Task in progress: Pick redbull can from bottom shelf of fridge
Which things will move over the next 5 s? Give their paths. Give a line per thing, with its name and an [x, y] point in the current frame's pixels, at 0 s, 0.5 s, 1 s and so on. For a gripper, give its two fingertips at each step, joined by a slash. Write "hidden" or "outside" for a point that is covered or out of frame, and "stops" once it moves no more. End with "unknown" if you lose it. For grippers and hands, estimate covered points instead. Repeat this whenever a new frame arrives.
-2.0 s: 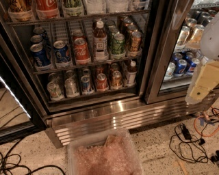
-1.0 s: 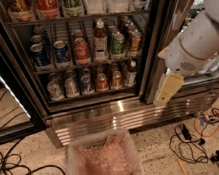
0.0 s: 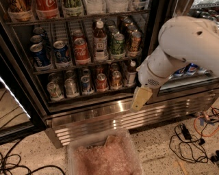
robot gripper with yellow fingers: [132, 111]/[137, 69] [130, 114]/[134, 75] [126, 115]/[133, 81] [120, 115]/[130, 82] [105, 116]/[120, 86] [95, 118]/[112, 91] [86, 121]/[105, 96] [85, 122]/[104, 97] [83, 122]/[103, 99] [81, 124]/[103, 101] [78, 126]/[103, 103]

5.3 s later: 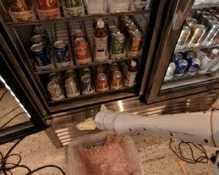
robot gripper with yellow fingers: [77, 127]/[103, 105] [75, 122]/[101, 102] [73, 118]/[100, 98] [70, 116]/[98, 97] [70, 114]/[98, 95] [70, 113]/[97, 95] [70, 113]/[96, 94] [70, 109]/[95, 90] [70, 106]/[95, 86] [70, 104]/[95, 85] [69, 103]/[93, 83]

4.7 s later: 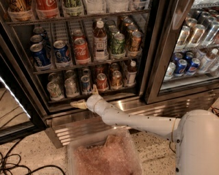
robot gripper with yellow fingers: [70, 104]/[94, 85] [69, 102]/[93, 83] [69, 100]/[93, 81] [70, 99]/[93, 81] [70, 98]/[93, 80] [72, 97]/[91, 80] [72, 95]/[93, 79] [75, 93]/[92, 79] [80, 87]/[90, 81] stops

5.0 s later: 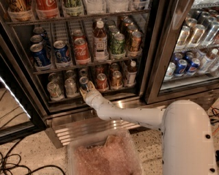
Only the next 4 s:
blue and silver Red Bull can: [86, 85] [85, 85] [85, 85] [83, 85] [79, 86] [79, 90] [80, 94] [81, 96] [82, 96]
robot gripper with yellow fingers: [80, 89]/[90, 82] [80, 88]/[90, 82] [79, 88]/[89, 80] [76, 88]/[86, 80] [72, 91]/[82, 81] [73, 95]/[83, 85] [74, 99]/[84, 88] [75, 100]/[86, 89] [76, 101]/[87, 90]

